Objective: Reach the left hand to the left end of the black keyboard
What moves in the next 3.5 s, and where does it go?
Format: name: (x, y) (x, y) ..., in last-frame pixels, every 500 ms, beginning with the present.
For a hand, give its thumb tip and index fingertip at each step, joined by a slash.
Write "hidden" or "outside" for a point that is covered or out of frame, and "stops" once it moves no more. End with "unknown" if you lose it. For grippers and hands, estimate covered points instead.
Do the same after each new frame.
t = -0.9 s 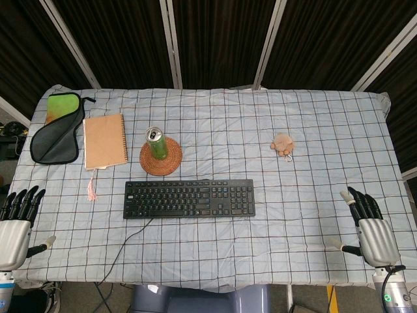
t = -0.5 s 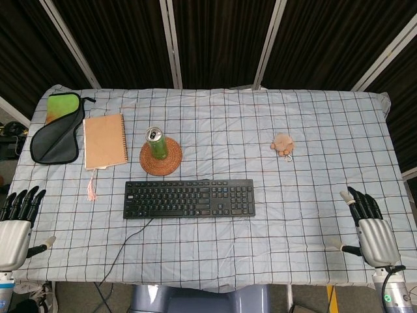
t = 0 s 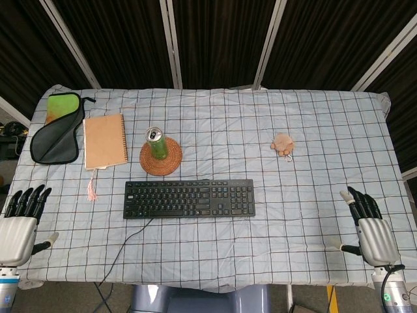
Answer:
left robot hand: (57, 233)/(50, 188) (85, 218)/(94, 188) (115, 215)/(128, 189) (132, 217)/(144, 195) (134, 218)/(147, 196) (134, 219)/(148, 198) (135, 218)/(148, 198) (128, 206)/(141, 180)

